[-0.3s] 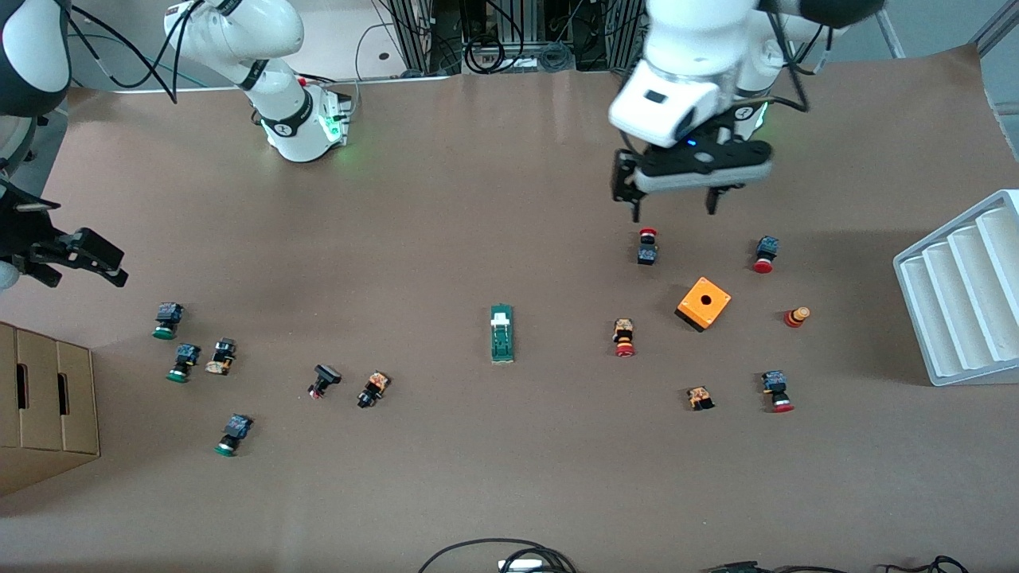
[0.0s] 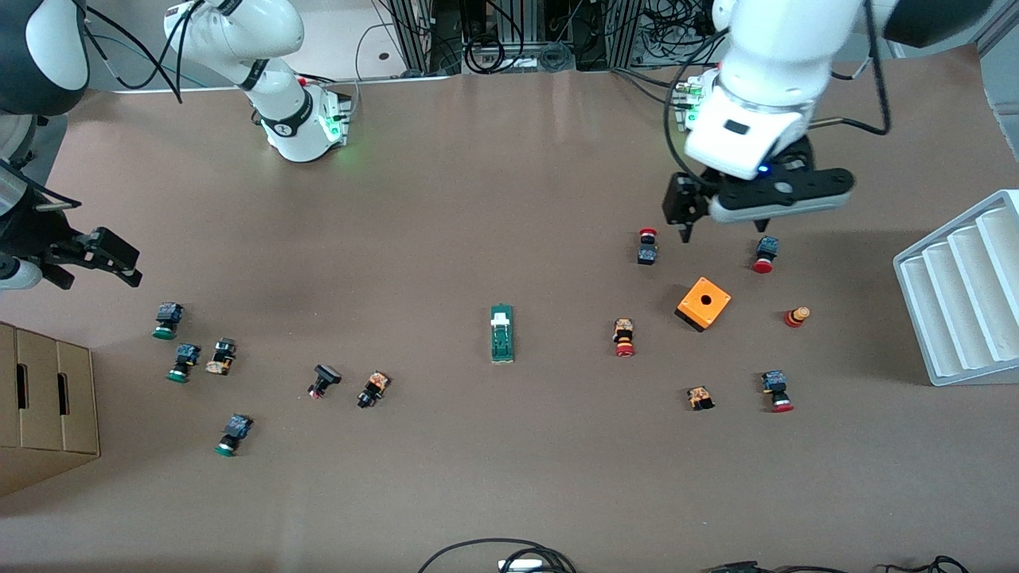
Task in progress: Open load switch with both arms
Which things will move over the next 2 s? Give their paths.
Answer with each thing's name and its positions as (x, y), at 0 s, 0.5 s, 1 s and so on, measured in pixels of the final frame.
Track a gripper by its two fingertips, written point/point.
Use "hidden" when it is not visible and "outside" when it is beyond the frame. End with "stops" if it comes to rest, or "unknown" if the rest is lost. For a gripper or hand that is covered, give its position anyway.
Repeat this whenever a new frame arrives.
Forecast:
robot's left gripper: (685, 238)/(754, 227) (797, 268)/(865, 252) (893, 279)/(958, 265) (950, 274)/(1014, 259) (928, 276)/(989, 263)

